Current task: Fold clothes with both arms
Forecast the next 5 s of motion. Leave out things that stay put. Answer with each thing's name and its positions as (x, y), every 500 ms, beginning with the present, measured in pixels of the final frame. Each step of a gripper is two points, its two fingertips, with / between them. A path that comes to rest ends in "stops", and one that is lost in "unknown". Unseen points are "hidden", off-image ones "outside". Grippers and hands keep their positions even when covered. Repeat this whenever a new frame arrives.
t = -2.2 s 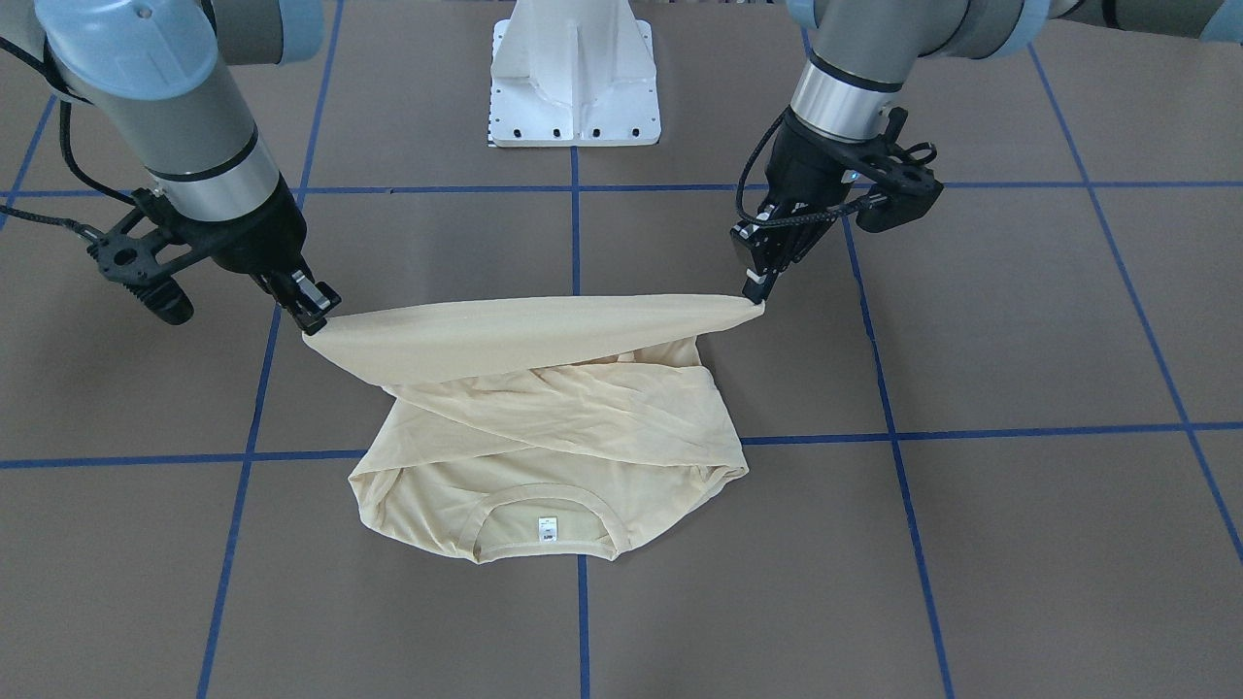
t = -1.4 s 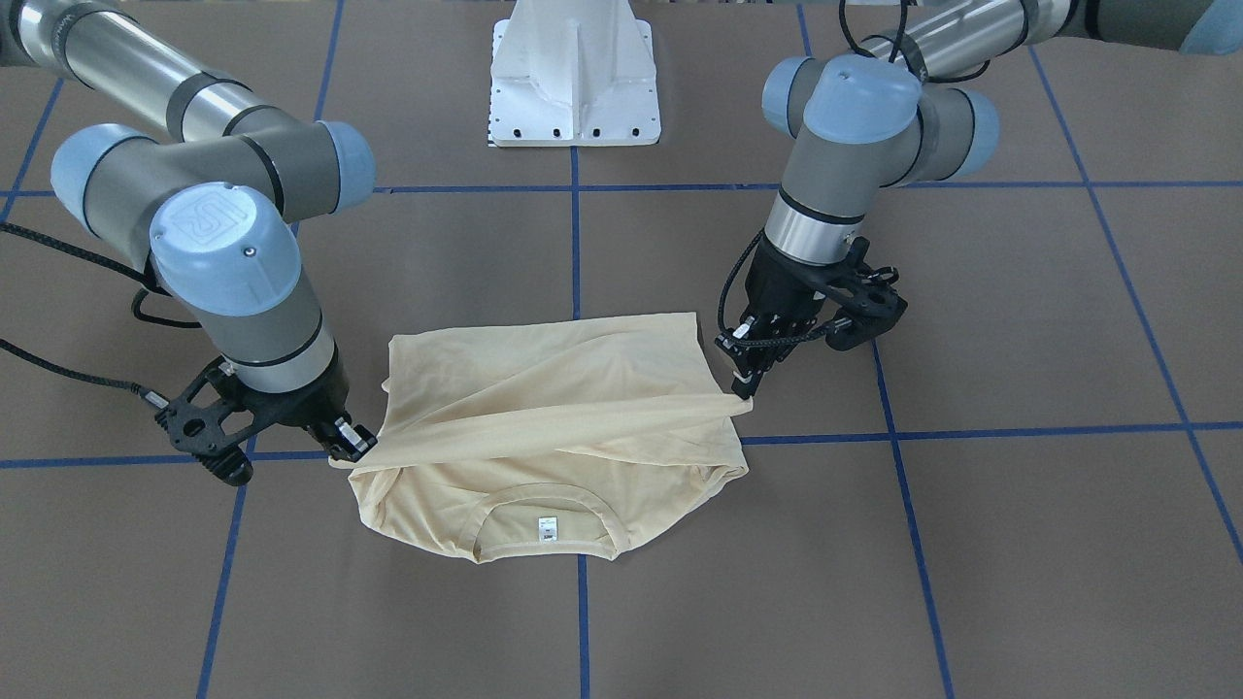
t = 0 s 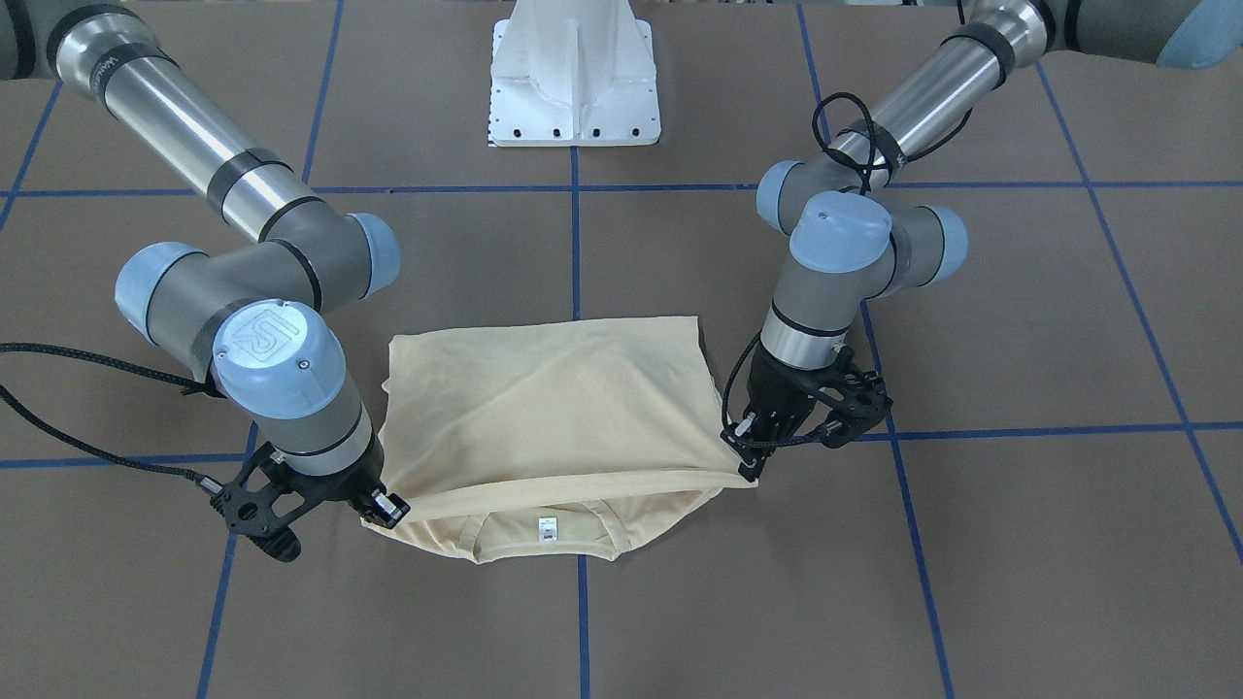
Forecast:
cream T-shirt: (554, 431) (552, 432) (550, 432) (548, 433) (548, 433) (548, 433) (548, 433) (543, 428) (518, 402) (489, 332) (469, 269)
robot's left gripper: (747, 477)/(747, 477) (745, 479)/(744, 479) (752, 474)/(734, 484) (762, 484)/(741, 494) (774, 486)/(754, 496) (777, 485)/(758, 495) (778, 486)/(759, 496) (781, 486)/(762, 496) (783, 484)/(764, 494) (758, 463)/(739, 470) (740, 399)/(719, 406)
robot's right gripper: (373, 512)/(372, 512) (381, 512)/(380, 512) (414, 525)/(387, 506) (405, 476)/(368, 448) (387, 405)/(353, 377) (398, 371)/(372, 342) (423, 358)/(398, 330) (416, 351)/(409, 344) (389, 318)/(389, 317) (415, 185)/(413, 184) (446, 113)/(435, 106)

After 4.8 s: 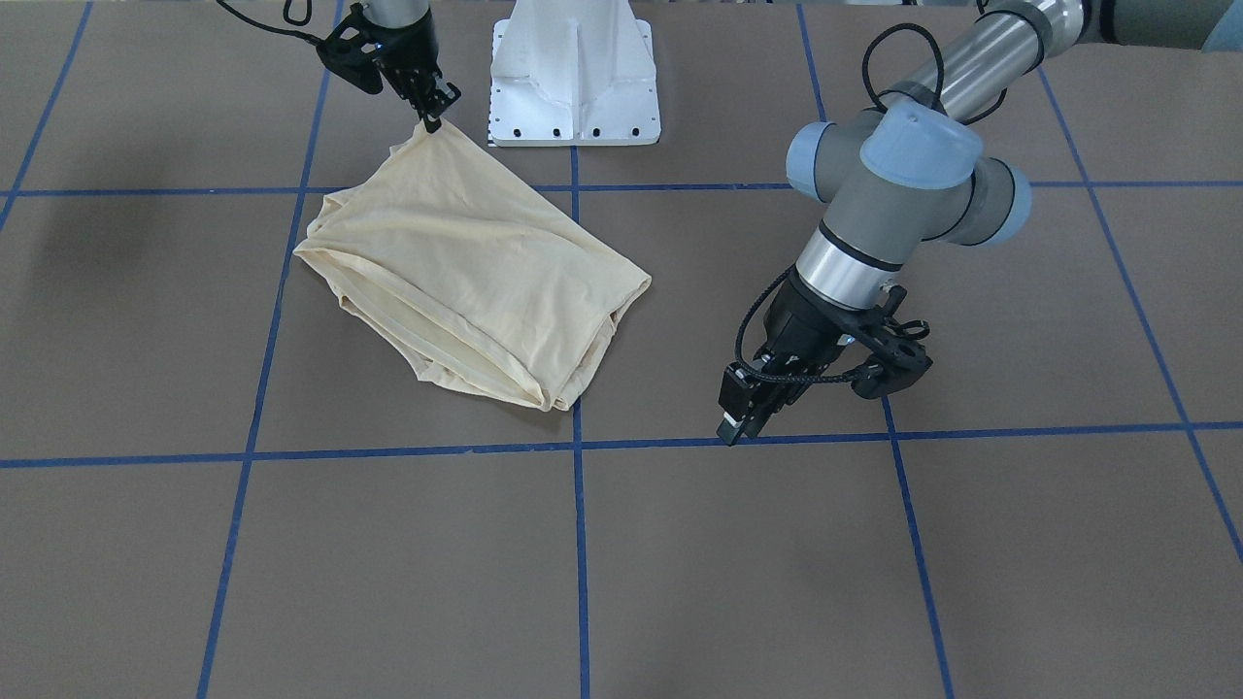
cream T-shirt: (470, 272) (468, 267) (468, 266) (468, 266) (468, 266) (468, 266) (472, 268) (506, 294) (572, 343) (583, 356) (594, 369)
robot's left gripper: (745, 434)/(724, 441) (725, 335)/(702, 343) (673, 281)/(648, 290) (657, 269)/(631, 278) (652, 270)/(629, 278) (647, 273)/(631, 279) (637, 275)/(636, 275) (668, 314)/(667, 314) (714, 431)/(714, 431) (731, 511)/(713, 513) (765, 446)/(725, 449)
robot's right gripper: (435, 126)/(433, 125) (453, 133)/(424, 114) (419, 196)/(381, 163) (409, 253)/(369, 217) (404, 261)/(364, 224) (403, 262)/(363, 225) (402, 269)/(362, 232) (402, 273)/(361, 235) (404, 275)/(362, 238) (444, 282)/(399, 248) (505, 271)/(457, 246)

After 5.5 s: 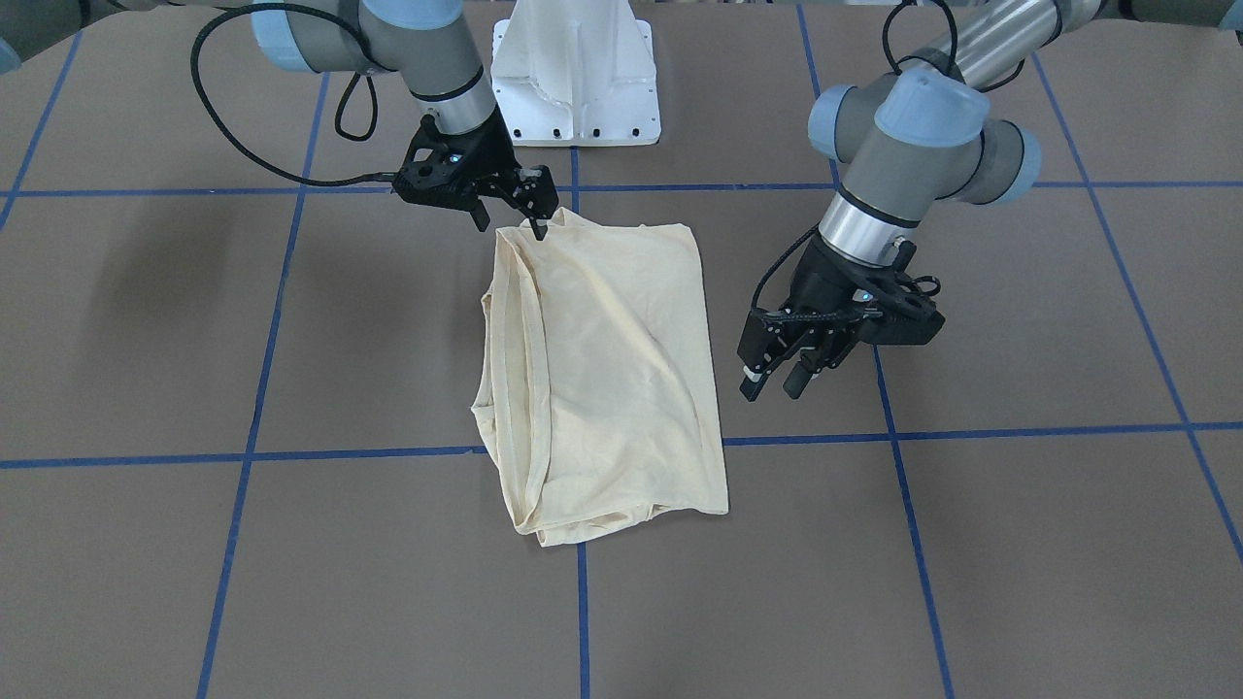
robot's left gripper: (795, 387)/(755, 388) (809, 373)/(768, 373) (809, 373)/(768, 373) (807, 372)/(766, 373) (804, 372)/(763, 372) (803, 372)/(762, 372) (802, 371)/(761, 371) (802, 371)/(761, 371) (803, 371)/(763, 371) (800, 365)/(761, 366) (756, 288)/(726, 292)
robot's right gripper: (545, 229)/(492, 224) (549, 231)/(512, 211) (538, 241)/(516, 213) (533, 246)/(516, 219) (532, 247)/(516, 221) (531, 250)/(514, 222) (530, 252)/(513, 224) (529, 249)/(517, 229) (525, 245)/(524, 244) (526, 232)/(525, 231) (523, 221)/(522, 220)

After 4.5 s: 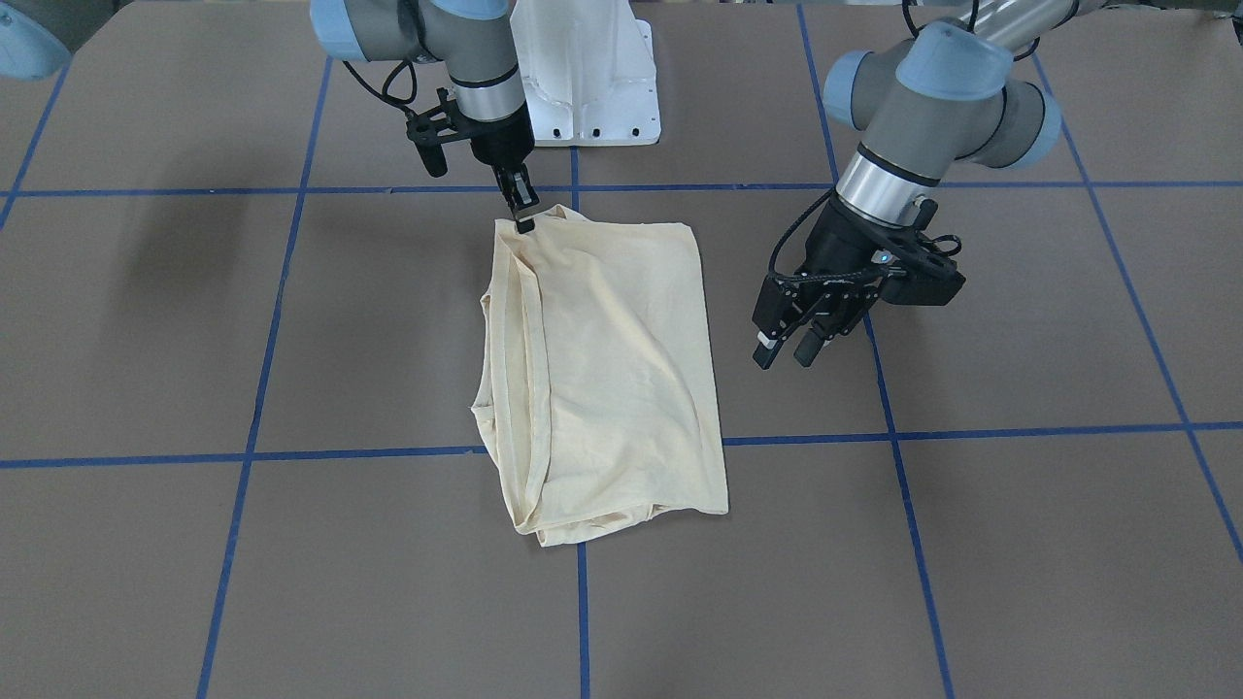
cream T-shirt: (602, 379) (602, 375) (602, 373) (602, 373) (602, 373) (602, 372) (600, 361) (604, 353) (607, 344) (612, 343) (622, 360)
robot's left gripper: (799, 365)/(761, 366) (755, 287)/(726, 292) (706, 238)/(685, 249) (695, 233)/(674, 246) (692, 228)/(670, 241) (680, 231)/(672, 236) (673, 203)/(673, 203) (662, 134)/(661, 135) (675, 177)/(674, 178) (700, 257)/(699, 257) (718, 332)/(717, 332)
robot's right gripper: (526, 232)/(525, 231) (523, 221)/(522, 220) (523, 213)/(522, 213) (523, 213)/(522, 212) (524, 213)/(523, 212) (525, 212)/(524, 211) (520, 208)/(519, 207) (495, 164)/(495, 163) (499, 218)/(498, 217) (522, 305)/(522, 304) (536, 359)/(535, 357)

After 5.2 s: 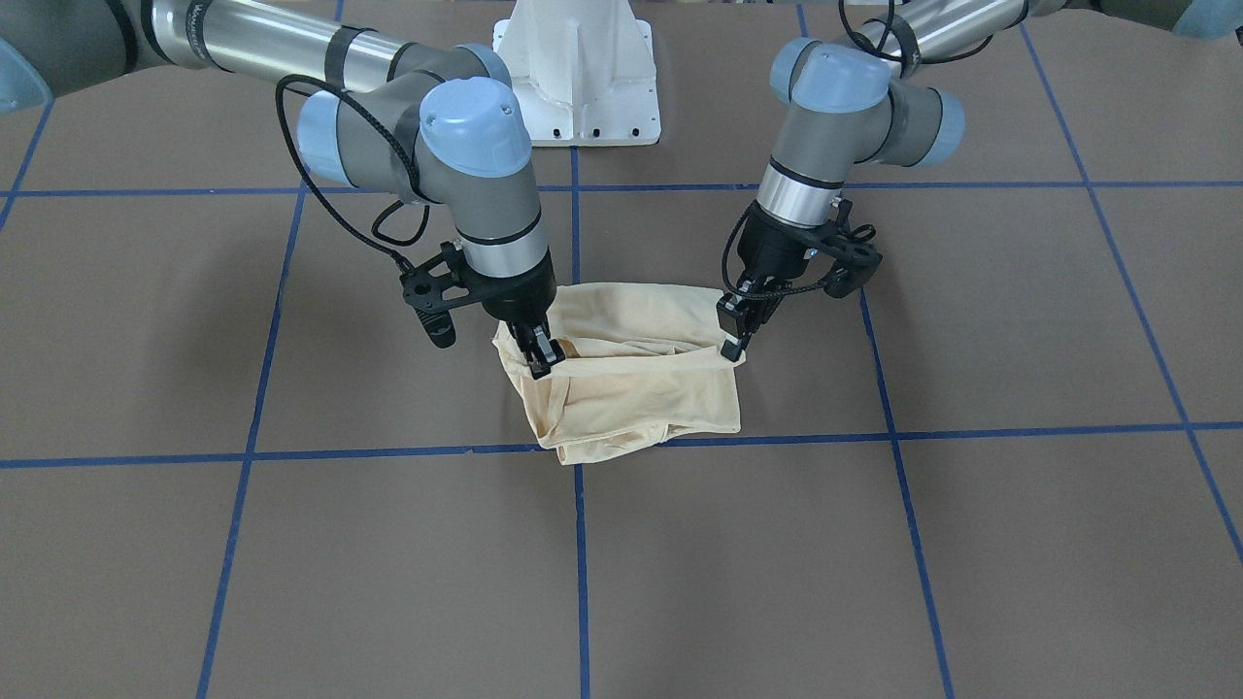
robot's left gripper: (729, 357)/(728, 357) (743, 413)/(733, 419) (799, 503)/(778, 517) (829, 463)/(802, 472) (970, 385)/(907, 374) (1199, 326)/(1118, 303) outside outside outside outside outside
robot's right gripper: (539, 373)/(539, 372) (550, 429)/(549, 428) (544, 533)/(515, 499) (448, 545)/(398, 494) (265, 496)/(191, 469) (6, 433)/outside outside outside outside outside outside

